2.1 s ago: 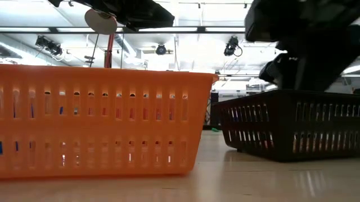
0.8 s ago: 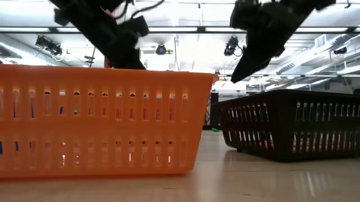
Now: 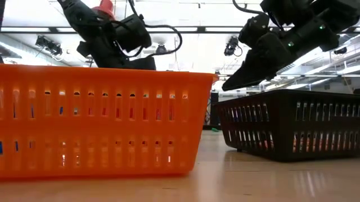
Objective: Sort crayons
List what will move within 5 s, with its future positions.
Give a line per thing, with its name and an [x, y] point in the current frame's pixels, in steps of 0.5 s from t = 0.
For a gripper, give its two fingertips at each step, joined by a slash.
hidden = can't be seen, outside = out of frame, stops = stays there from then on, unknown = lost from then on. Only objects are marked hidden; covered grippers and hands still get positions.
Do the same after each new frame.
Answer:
thick brown crayon: hidden hidden hidden hidden hidden hidden [135, 69] [105, 93] [93, 150] [98, 150] [102, 150]
robot's left gripper: [148, 126]/[148, 126] [146, 139]/[146, 141] [144, 141]/[143, 143] [141, 142]/[141, 143] [141, 142]/[141, 142] [144, 118]/[144, 118] [126, 84]/[124, 81] [89, 90]/[87, 85] [95, 106]/[86, 92] [152, 82]/[148, 72] [150, 112]/[150, 111]
robot's right gripper: [223, 86]/[223, 88] [209, 74]/[209, 76] [209, 74]/[209, 76] [209, 74]/[209, 76] [209, 74]/[209, 76] [209, 75]/[210, 77] stops

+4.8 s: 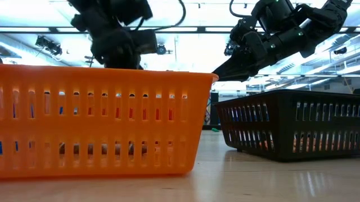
thick brown crayon: [102, 150] [103, 149] [85, 157] [79, 160] stops
robot's left gripper: [149, 107]/[148, 105] [141, 130]/[139, 130] [142, 129]/[141, 131] [144, 143]/[143, 145] [142, 143]/[142, 144] [135, 139]/[135, 139] [141, 95]/[140, 94] [128, 71]/[127, 67] [102, 103]/[97, 91] [130, 91]/[126, 79] [123, 113]/[126, 115]

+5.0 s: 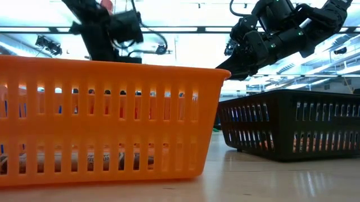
robot's left gripper: [123, 113]/[126, 115] [111, 115]/[115, 117] [116, 127]/[120, 129] [114, 135]/[116, 135] [114, 132]/[114, 132] [115, 110]/[115, 109] [74, 80]/[73, 78] [35, 94]/[28, 90] [89, 98]/[85, 96] [130, 106]/[134, 107] [127, 125]/[133, 127]
robot's right gripper: [210, 74]/[210, 77] [210, 74]/[210, 77] [210, 72]/[209, 75] [210, 72]/[209, 75] [210, 73]/[209, 76] [210, 73]/[209, 76] [212, 71]/[211, 74] [213, 70]/[211, 73] [210, 66]/[209, 69] stops

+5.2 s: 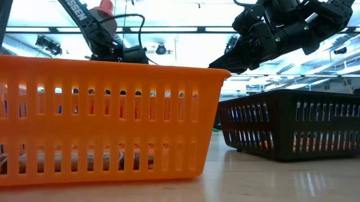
robot's left gripper: [126, 130]/[133, 132] [126, 139]/[127, 140] [121, 122]/[122, 122] [70, 86]/[68, 83] [23, 88]/[19, 85] [20, 117]/[13, 112] [89, 91]/[83, 81] [152, 78]/[152, 77] [152, 80]/[153, 79] [158, 72]/[159, 71] [154, 78]/[155, 77]
robot's right gripper: [210, 66]/[209, 69] [210, 67]/[209, 69] [212, 70]/[210, 73] [212, 68]/[210, 71] [212, 68]/[210, 71] [212, 68]/[210, 71] [211, 68]/[210, 71] [222, 100]/[223, 100] [233, 112]/[233, 111] [239, 135]/[239, 134] [238, 135]/[238, 135]

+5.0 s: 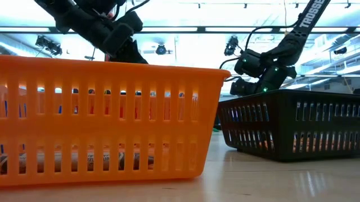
thin gray crayon: hidden hidden [193, 49] [192, 24] [191, 20] [191, 21] [190, 24] [175, 31] [145, 35] hidden hidden
robot's left gripper: [154, 79]/[155, 78] [153, 79]/[154, 78] [160, 67]/[161, 64] [180, 56]/[182, 50] [190, 47]/[193, 40] [197, 38]/[201, 32] [199, 37]/[199, 36] [188, 41]/[189, 40] [100, 52]/[96, 48] [26, 88]/[21, 84] outside
robot's right gripper: [238, 135]/[238, 135] [218, 119]/[219, 119] [189, 57]/[189, 58] [188, 9]/[188, 10] [188, 9]/[188, 10] [188, 10]/[188, 11] [188, 11]/[187, 13] [193, 6]/[191, 12] [204, 46]/[201, 52] [204, 46]/[202, 50] [206, 49]/[203, 54]

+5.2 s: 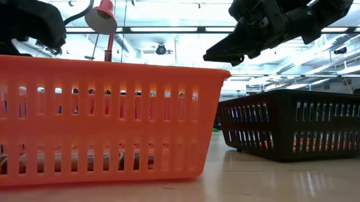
robot's left gripper: outside [110, 31]/[100, 10] [155, 90]/[157, 87] [149, 116]/[152, 116] [162, 117]/[165, 118] [160, 125]/[162, 127] [159, 122]/[160, 123] [158, 97]/[160, 98] [149, 97]/[149, 98] stops
robot's right gripper: [207, 53]/[205, 57] [206, 61]/[205, 63] [208, 68]/[207, 70] [208, 72]/[208, 73] [208, 72]/[208, 73] [209, 73]/[209, 74] [212, 85]/[212, 86] [182, 108]/[184, 108] [172, 118]/[176, 117] [167, 119]/[172, 119] [177, 124]/[181, 124]

